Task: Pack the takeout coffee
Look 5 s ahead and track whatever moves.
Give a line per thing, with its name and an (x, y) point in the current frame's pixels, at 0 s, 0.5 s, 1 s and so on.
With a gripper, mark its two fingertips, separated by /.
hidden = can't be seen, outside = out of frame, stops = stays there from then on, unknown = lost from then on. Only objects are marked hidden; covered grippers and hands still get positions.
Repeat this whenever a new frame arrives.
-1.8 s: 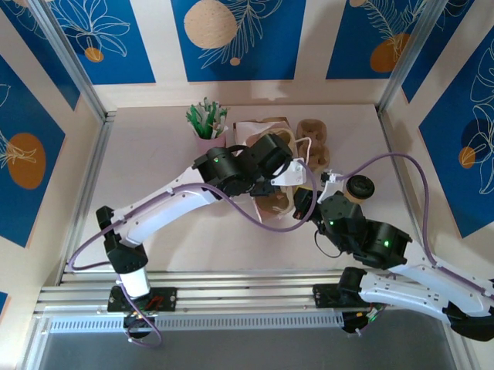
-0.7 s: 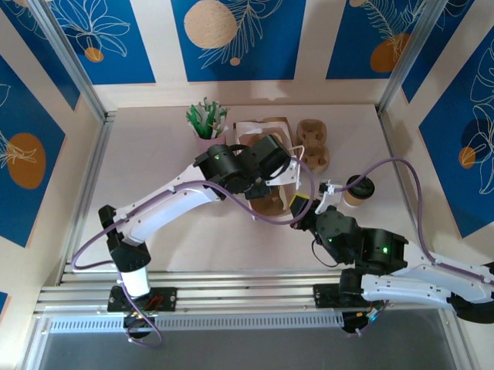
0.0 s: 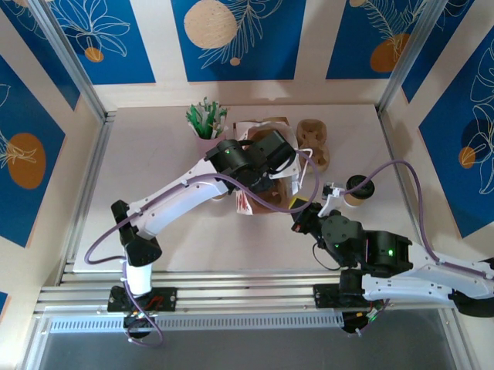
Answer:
white paper bag with red print: (266, 173) (269, 179) (269, 179) (262, 182) (246, 192) (235, 198) (231, 193) (230, 195) (235, 190) (232, 191) (236, 190)
brown pulp cup carrier: (266, 173) (263, 181) (262, 183) (256, 188) (241, 195) (230, 203) (224, 198) (226, 203) (235, 201) (232, 206) (241, 205)
robot's left gripper: (262, 162)/(265, 175) (257, 173)/(259, 184) (255, 170)/(259, 185) (259, 160)/(266, 182) (258, 144)/(274, 175) (269, 146)/(285, 180) (243, 131)/(266, 167) (266, 135)/(289, 166) (275, 132)/(300, 159) (263, 112)/(294, 135) (172, 89)/(212, 115)
robot's right gripper: (293, 198)/(293, 198) (291, 201)/(292, 201) (291, 203)/(291, 203) (292, 205)/(292, 205) (292, 205)/(292, 205) (273, 203)/(274, 203) (277, 195)/(277, 195) (263, 198)/(263, 198) (264, 194)/(264, 194) (263, 198)/(264, 198) (270, 199)/(271, 199)

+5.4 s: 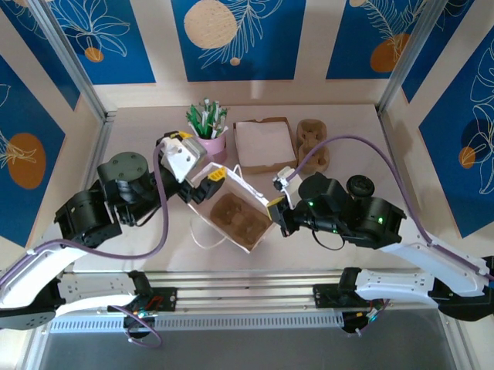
white paper bag with red print: (233, 207) (234, 217) (235, 223) (235, 226) (232, 227) (237, 244) (241, 243) (240, 226) (239, 210) stops
brown pulp cup carrier: (239, 220) (242, 228) (245, 229) (247, 225) (247, 223) (244, 235) (244, 237) (244, 229) (244, 222) stops
robot's left gripper: (193, 138)/(222, 166) (194, 161)/(213, 184) (195, 172)/(206, 188) (202, 189)/(209, 200) (204, 202)/(205, 204) (191, 192)/(205, 211) (190, 185)/(208, 209) (195, 182)/(214, 205) (200, 183)/(218, 203) (188, 174)/(212, 190) (170, 158)/(197, 164)
robot's right gripper: (269, 206)/(269, 206) (270, 211)/(271, 211) (270, 215)/(270, 214) (269, 217)/(269, 217) (268, 214)/(268, 214) (263, 222)/(263, 221) (267, 216)/(267, 216) (266, 198)/(266, 197) (255, 190)/(269, 175) (274, 183)/(296, 177) (335, 172)/(366, 186)

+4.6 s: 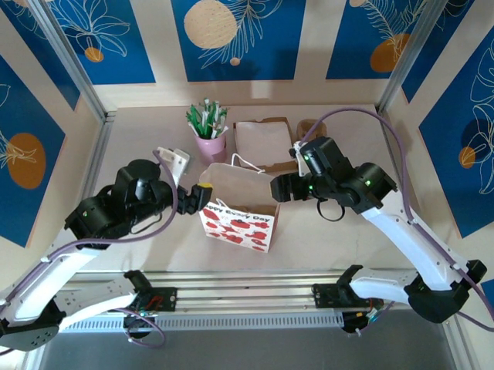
coffee cup with black lid: hidden (358, 190) (358, 190) (358, 190) (358, 190) (358, 190) (357, 190) (355, 191) (347, 187) (329, 177) (310, 170)
robot's left gripper: (184, 170)/(209, 185) (171, 159)/(198, 164) (182, 164)/(206, 166) (185, 166)/(209, 168) (186, 167)/(210, 169) (187, 168)/(210, 170) (188, 169)/(211, 170) (188, 169)/(211, 170) (189, 169)/(211, 170) stops
robot's right gripper: (276, 187)/(300, 182) (343, 176)/(372, 193) (355, 186)/(381, 204) (350, 178)/(375, 195) (350, 180)/(372, 194) (350, 180)/(371, 193) (347, 180)/(369, 193) (348, 181)/(368, 192) (340, 179)/(360, 189) (330, 171)/(351, 179) (310, 166)/(335, 167)

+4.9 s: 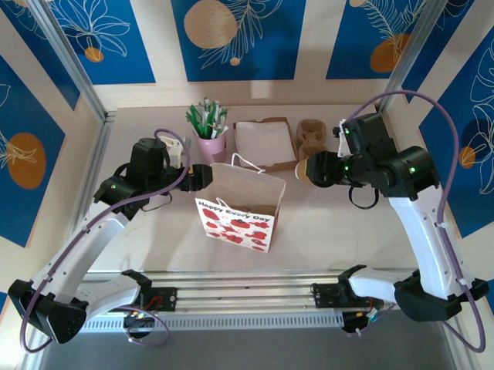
coffee cup with black lid: (315, 170) (289, 171) (262, 172) (250, 176) (249, 185) (249, 191) (249, 195) (249, 199) (249, 204) (251, 209) (252, 214)
robot's left gripper: (191, 170)/(211, 172) (195, 171)/(210, 172) (202, 173)/(210, 174) (204, 174)/(209, 174) (207, 175)/(207, 175) stops
robot's right gripper: (313, 168)/(337, 170) (287, 169)/(312, 163) (259, 178)/(283, 168) (254, 178)/(279, 166) (245, 191)/(269, 177) (249, 194)/(272, 181) (248, 199)/(269, 185) (249, 201)/(269, 186) (246, 211)/(264, 193) (249, 210)/(267, 193) (254, 217)/(271, 200)

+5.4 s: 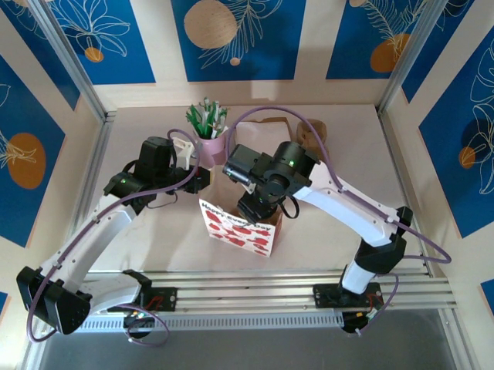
white paper bag with red print: (242, 210) (242, 215) (242, 215) (242, 216) (243, 216) (244, 217) stops
coffee cup with black lid: (252, 210) (245, 220) (247, 222) (250, 223) (252, 224) (254, 226) (253, 228) (251, 229) stops
robot's right gripper: (252, 211)/(269, 193) (243, 225)/(258, 205) (241, 232)/(255, 212) (249, 228)/(264, 211) (254, 231)/(269, 214) (255, 233)/(270, 217) (255, 232)/(270, 216) (251, 235)/(266, 218) (247, 238)/(261, 219) (252, 240)/(267, 223) (254, 241)/(269, 225)

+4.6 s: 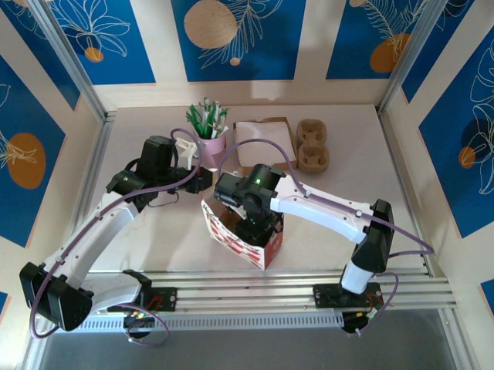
white paper bag with red print: (242, 220) (244, 220) (245, 220) (246, 219) (249, 222) (255, 227) (253, 225) (250, 222) stops
coffee cup with black lid: (252, 232) (253, 232) (255, 232) (256, 231) (257, 232) (261, 232) (261, 229) (262, 226) (262, 218) (265, 215) (268, 222)
robot's left gripper: (214, 177)/(214, 177) (214, 177)/(214, 177) (216, 177)/(216, 177) (216, 178)/(217, 178) (211, 177)/(220, 179) (205, 170)/(217, 174) (205, 167)/(216, 174) (208, 169)/(218, 176) stops
robot's right gripper: (253, 241)/(267, 224) (254, 241)/(269, 226) (255, 242)/(270, 227) (255, 241)/(270, 227) (251, 240)/(266, 227) (252, 242)/(267, 229) (254, 235)/(269, 222) (258, 231)/(272, 219) (257, 221)/(272, 209) (261, 219)/(276, 207) (264, 224)/(279, 213)

